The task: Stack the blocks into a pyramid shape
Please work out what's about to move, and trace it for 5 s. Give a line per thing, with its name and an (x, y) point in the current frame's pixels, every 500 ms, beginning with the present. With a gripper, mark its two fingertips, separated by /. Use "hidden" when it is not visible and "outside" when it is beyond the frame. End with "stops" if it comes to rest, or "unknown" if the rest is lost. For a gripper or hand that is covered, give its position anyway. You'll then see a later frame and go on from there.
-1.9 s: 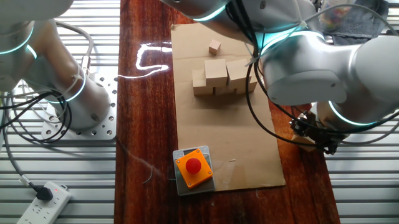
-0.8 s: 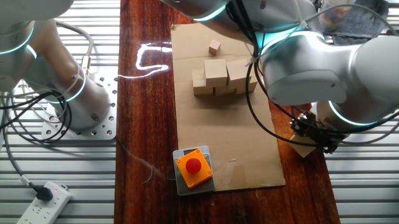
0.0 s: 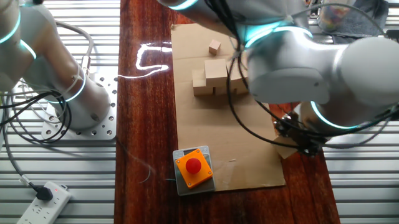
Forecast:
large wooden cube: (287, 146) (287, 147) (289, 149) (291, 152) (294, 156) (295, 158) (295, 157) (294, 156) (291, 152) (286, 146) (287, 146)
gripper: (280, 134)/(296, 149) (282, 136)/(298, 151) (288, 142)/(304, 157) (289, 143)/(305, 158) (290, 146)/(306, 161) (292, 150)/(307, 164) (291, 149)/(306, 163) (290, 147)/(305, 161) (279, 135)/(294, 150) (282, 136)/(295, 151) (284, 135)/(296, 152)

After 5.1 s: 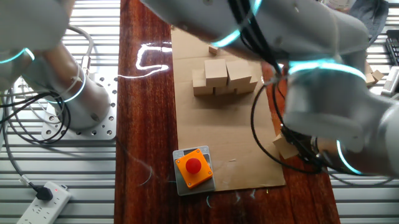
large wooden cube: (287, 146) (285, 144) (284, 144) (285, 144) (284, 144) (285, 144) (285, 144) (285, 144) (285, 144) (288, 138) (284, 119)
gripper: (284, 135)/(296, 152) (283, 134)/(294, 151) (283, 134)/(293, 151) (284, 134)/(294, 151) (283, 134)/(294, 151) (283, 134)/(294, 151) (283, 134)/(294, 151) (283, 134)/(294, 151) (283, 134)/(294, 151) (285, 130)/(296, 148) (283, 107)/(294, 127)

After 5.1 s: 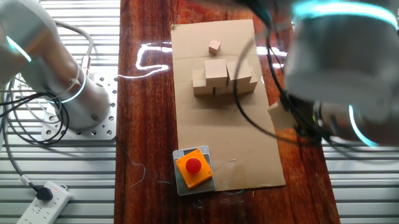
large wooden cube: (282, 115) (282, 111) (281, 108) (280, 107) (281, 108) (280, 108) (281, 108) (280, 108) (280, 108) (278, 101) (274, 85)
gripper: (281, 103)/(291, 123) (281, 95)/(290, 116) (280, 96)/(291, 116) (279, 96)/(291, 116) (280, 96)/(292, 116) (279, 96)/(290, 116) (280, 96)/(291, 116) (280, 96)/(291, 116) (280, 96)/(290, 116) (280, 95)/(290, 116) (271, 68)/(279, 90)

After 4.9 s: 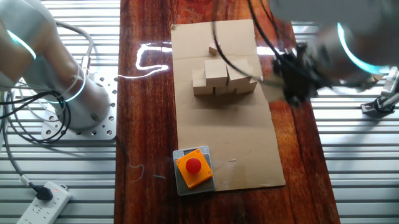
large wooden cube: (274, 88) (271, 75) (269, 77) (266, 87) (262, 95) (263, 94) (264, 94) (264, 94) (263, 94) (263, 94) (261, 90)
gripper: (274, 74)/(282, 96) (273, 63)/(281, 84) (270, 67)/(279, 88) (267, 75)/(276, 94) (263, 84)/(272, 103) stops

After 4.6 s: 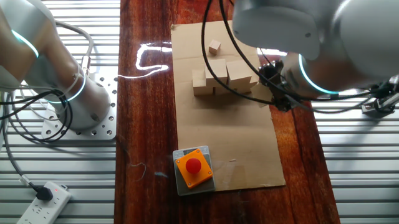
large wooden cube: (263, 94) (260, 88) (257, 83) (254, 78) stops
gripper: (263, 83)/(274, 101) (263, 82)/(273, 101) (261, 78)/(270, 97) (255, 67)/(264, 87) (255, 66)/(263, 86) (254, 67)/(263, 86) stops

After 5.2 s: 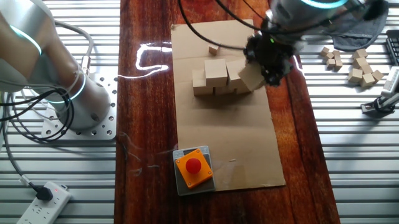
large wooden cube: (252, 77) (245, 70) (238, 63) stops
gripper: (249, 65)/(263, 82) (231, 54)/(244, 70) (232, 50)/(243, 66) stops

